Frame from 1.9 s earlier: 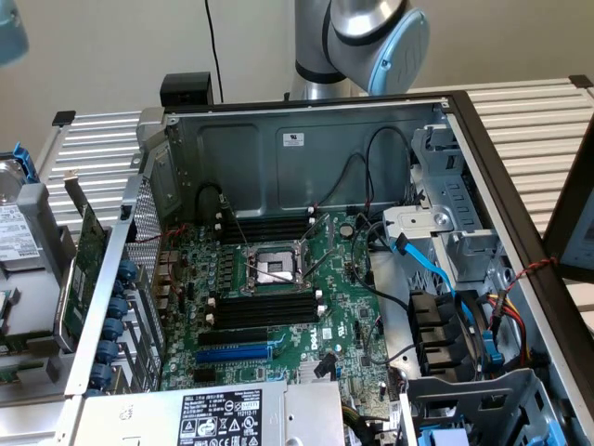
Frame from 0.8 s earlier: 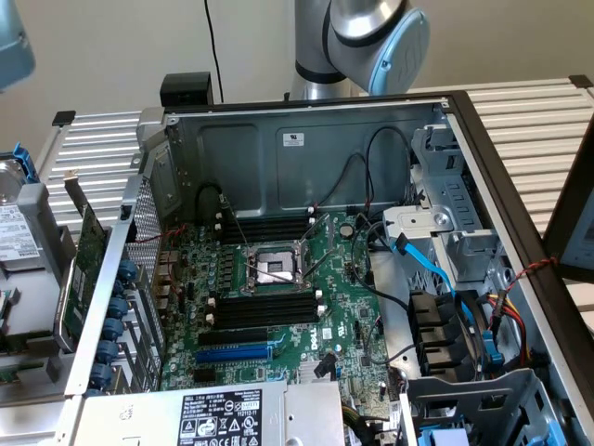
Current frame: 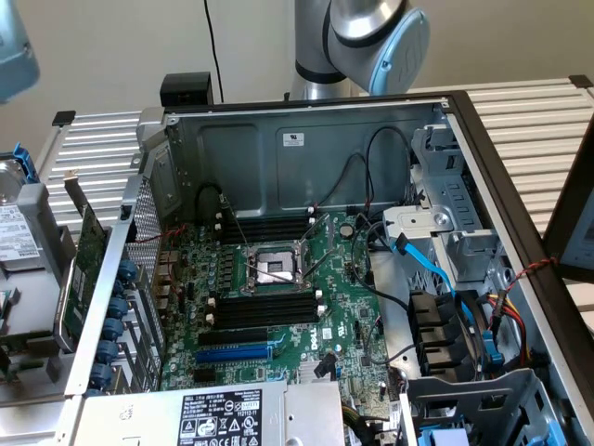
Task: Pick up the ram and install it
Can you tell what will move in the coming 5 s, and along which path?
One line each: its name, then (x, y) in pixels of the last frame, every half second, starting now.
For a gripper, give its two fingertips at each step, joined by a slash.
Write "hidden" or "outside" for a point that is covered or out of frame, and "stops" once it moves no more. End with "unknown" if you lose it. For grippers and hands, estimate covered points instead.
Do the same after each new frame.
green RAM stick: (15, 374) (14, 368) (12, 358) (10, 343) (8, 327) (5, 311) (4, 295) (5, 275) (6, 254) (9, 235) (12, 213)

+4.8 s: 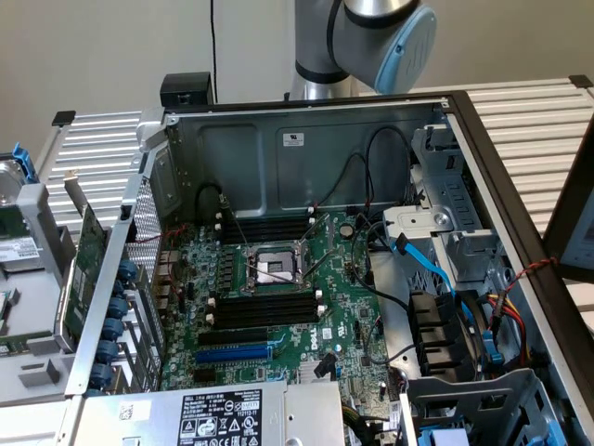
green RAM stick: (11, 223) (14, 198) (18, 177) (24, 164) (35, 161) (50, 159) (68, 157) (93, 155) (119, 152) (147, 150) (169, 146)
black robot gripper: outside outside outside (1, 163)/(4, 157) (25, 160)/(28, 154) (52, 157)/(55, 152) (81, 154)/(84, 149) (109, 151)/(111, 145) (138, 148)/(139, 143) (166, 146)/(167, 140) (188, 143)/(189, 137)

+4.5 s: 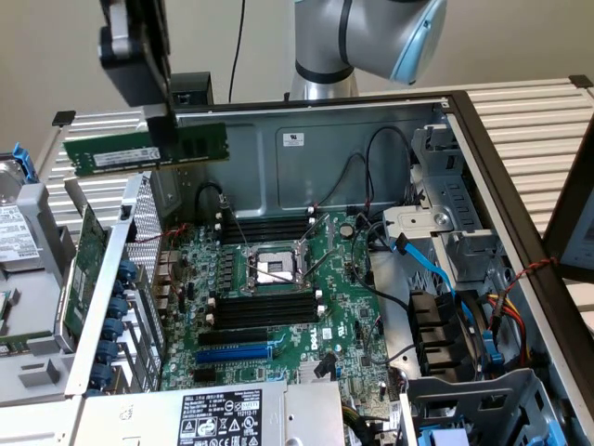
green RAM stick: (147, 150) (169, 146) (191, 143) (213, 140) (227, 136) (236, 133) (241, 131) (244, 130) (245, 127) stops
black robot gripper: (166, 146)/(167, 140) (188, 143)/(189, 137) (210, 140)/(210, 134) (232, 137)/(232, 131) (246, 133)/(246, 128) (255, 129)/(255, 124) (260, 128)/(260, 123) (263, 128)/(263, 122) (264, 124)/(264, 118) stops

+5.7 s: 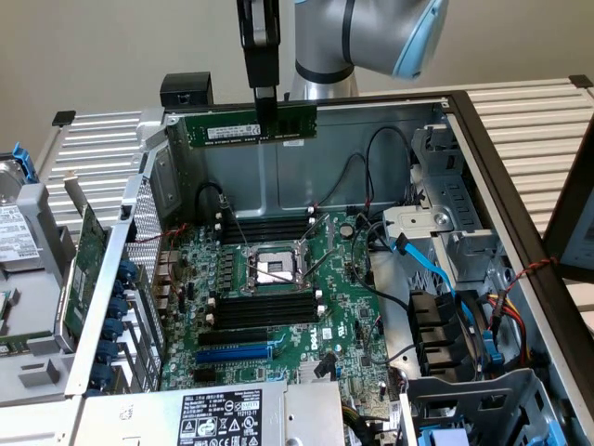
green RAM stick: (251, 126) (252, 128) (252, 127) (252, 125) (252, 128) (253, 134) (254, 143) (255, 152) (255, 160) (256, 169) (256, 177)
black robot gripper: (267, 124)/(267, 118) (267, 125)/(267, 119) (267, 124)/(267, 119) (267, 123)/(267, 117) (267, 126)/(267, 120) (267, 132)/(267, 126) (268, 141)/(268, 136) (269, 150)/(269, 145) (269, 159)/(269, 153) (270, 168)/(270, 162) (270, 177)/(270, 171)

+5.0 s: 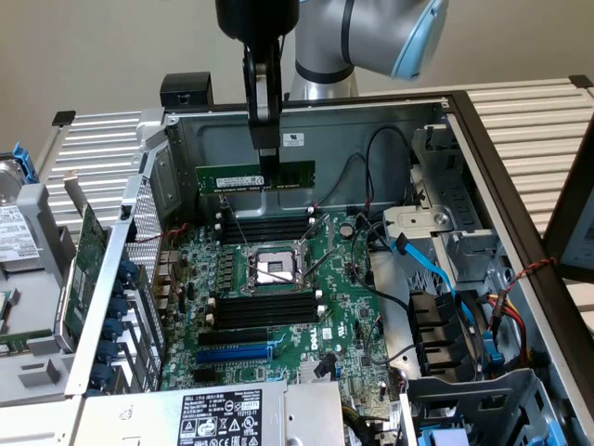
green RAM stick: (256, 177) (257, 184) (257, 190) (257, 197) (258, 203) (258, 209) (259, 216) (259, 223) (259, 229) (260, 236) (260, 243)
black robot gripper: (270, 177)/(270, 171) (270, 183)/(270, 177) (271, 189)/(271, 183) (271, 195)/(271, 189) (272, 201)/(272, 196) (272, 208)/(272, 202) (272, 214)/(272, 209) (272, 221)/(272, 215) (273, 228)/(273, 222) (273, 234)/(273, 229) (273, 241)/(273, 236)

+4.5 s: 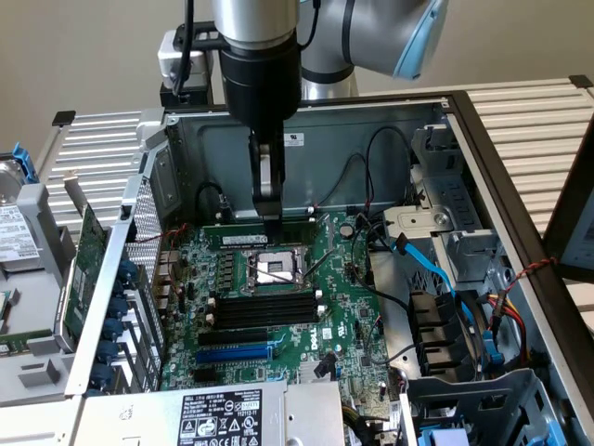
green RAM stick: (260, 236) (260, 243) (261, 249) (261, 256) (262, 263) (263, 269) (263, 270) (264, 273) (264, 277) stops
black robot gripper: (273, 234)/(273, 229) (273, 241)/(273, 236) (274, 248)/(274, 242) (274, 255)/(274, 249) (275, 262)/(275, 256) (275, 268)/(275, 262) (275, 269)/(275, 263) (276, 272)/(276, 266) (276, 276)/(276, 270) stops

